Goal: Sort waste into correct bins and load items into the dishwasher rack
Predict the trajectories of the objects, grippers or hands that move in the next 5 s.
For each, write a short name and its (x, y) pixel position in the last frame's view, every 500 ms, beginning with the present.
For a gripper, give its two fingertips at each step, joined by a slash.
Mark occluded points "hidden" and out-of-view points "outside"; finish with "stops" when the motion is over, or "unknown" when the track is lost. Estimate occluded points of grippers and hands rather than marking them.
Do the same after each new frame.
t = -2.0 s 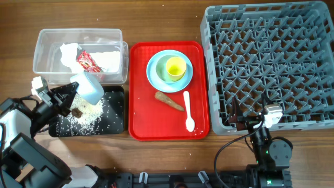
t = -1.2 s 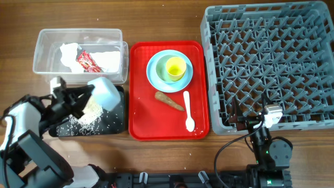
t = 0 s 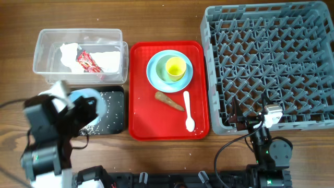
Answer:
light blue bowl: (88, 107) (132, 118) (146, 123) stops
robot's left gripper: (94, 99)/(94, 99) (157, 113)/(157, 113) (148, 121)/(169, 120) (112, 93)/(136, 81) (112, 92)/(136, 80) (116, 91)/(140, 79) (156, 92)/(170, 91) (166, 100)/(176, 99) (169, 107)/(176, 104) (169, 107)/(179, 102) (170, 107)/(179, 103)
robot's right gripper: (234, 97)/(261, 94) (234, 97)/(261, 94) (234, 97)/(261, 94) (233, 97)/(260, 93) (226, 101)/(240, 98) (225, 98)/(246, 96) (226, 98)/(252, 92) (242, 81)/(269, 80) (237, 72)/(263, 79) (230, 62)/(254, 69) (231, 58)/(254, 65)

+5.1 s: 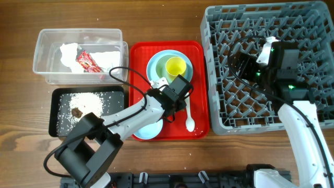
brown carrot: hidden (169, 102) hidden hidden hidden (103, 107) hidden hidden (103, 107) hidden hidden
robot's left gripper: (170, 107)/(178, 102) (168, 105)/(175, 101) (169, 101)/(171, 100) (123, 90)/(125, 89) (100, 100)/(101, 98) (98, 108)/(104, 97) (109, 103)/(115, 98) (129, 99)/(138, 95) (155, 82)/(160, 79) (157, 86)/(161, 84) (156, 86)/(160, 84)

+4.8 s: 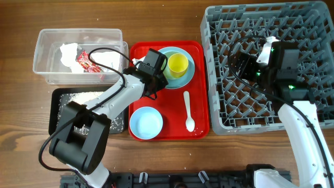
yellow cup: (178, 65) (177, 68) (177, 83) (175, 86) (176, 86) (176, 86) (176, 85) (172, 68) (168, 78) (174, 86) (174, 88)
pale green bowl: (173, 66) (174, 68) (174, 82) (173, 84) stops
light blue plate: (172, 68) (173, 71) (173, 85) (171, 87) stops
robot's left gripper: (156, 85)/(160, 83) (157, 87)/(158, 86) (150, 98)/(154, 96) (154, 88)/(162, 84) (161, 87)/(168, 85) (165, 89)/(169, 88) (167, 88)/(167, 88) (160, 73)/(160, 73) (153, 79)/(153, 79) (160, 85)/(160, 85) (160, 85)/(160, 85)
robot's right gripper: (231, 58)/(254, 65) (231, 58)/(254, 65) (231, 58)/(254, 65) (231, 58)/(254, 65) (231, 58)/(254, 65) (231, 58)/(254, 65) (231, 58)/(254, 65) (230, 57)/(250, 70) (206, 85)/(205, 73) (190, 106)/(181, 82) (184, 107)/(174, 84)

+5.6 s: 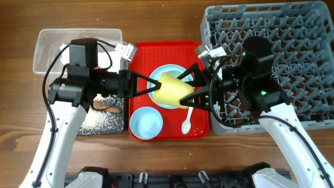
yellow cup: (173, 91) (176, 85) (174, 79) (186, 70) (226, 78) (229, 86) (231, 95) (232, 99) (229, 98) (228, 98) hidden
robot's left gripper: (160, 85)/(160, 85) (164, 86)/(164, 86) (162, 83)/(163, 83) (154, 81)/(156, 81) (146, 85)/(149, 85) (146, 86)/(149, 86) (146, 87)/(149, 86) (146, 87)/(149, 86) (146, 87)/(149, 86) (145, 83)/(148, 83) (88, 82)/(106, 66)
robot's right gripper: (181, 102)/(174, 83) (177, 94)/(174, 79) (174, 87)/(175, 74) (177, 77)/(186, 69) (221, 83)/(240, 82) (226, 90)/(245, 89) (227, 105)/(246, 105) (226, 96)/(245, 96) (222, 98)/(249, 98) (192, 83)/(217, 79) (149, 91)/(169, 79)

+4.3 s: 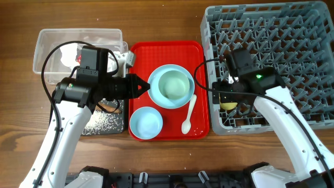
pale green bowl: (174, 85) (174, 85) (174, 85) (174, 85) (174, 85) (174, 85) (172, 83) (199, 64) (212, 65) (225, 67) (228, 67)
light blue plate: (171, 87) (171, 87) (171, 87) (171, 87) (171, 87) (171, 87) (163, 86) stops
robot's left gripper: (146, 86)/(149, 86) (100, 80)/(117, 68) (88, 82)/(106, 66) stops
robot's right gripper: (215, 95)/(243, 93) (157, 92)/(178, 81) (152, 90)/(165, 83) (158, 88)/(162, 86) (160, 90)/(166, 87) (161, 91)/(166, 89) (160, 88)/(160, 87) (200, 64)/(200, 64) (235, 57)/(235, 57) (232, 62)/(232, 63) (251, 59)/(256, 64)

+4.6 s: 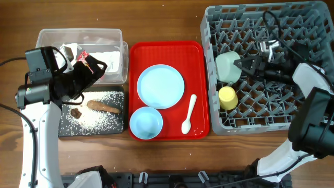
light blue bowl: (146, 123) (146, 123) (146, 123) (146, 123) (146, 123) (148, 122) (156, 115) (181, 84) (206, 54) (211, 45) (216, 37)
robot's right gripper: (235, 63)/(235, 65) (255, 56)/(261, 61) (176, 96)/(187, 88) (129, 135)/(137, 124) (133, 138)/(140, 130) (135, 137)/(137, 135) (141, 134)/(143, 131) (141, 128)/(142, 127) (201, 57)/(201, 57) (233, 34)/(233, 34) (227, 30)/(227, 30)

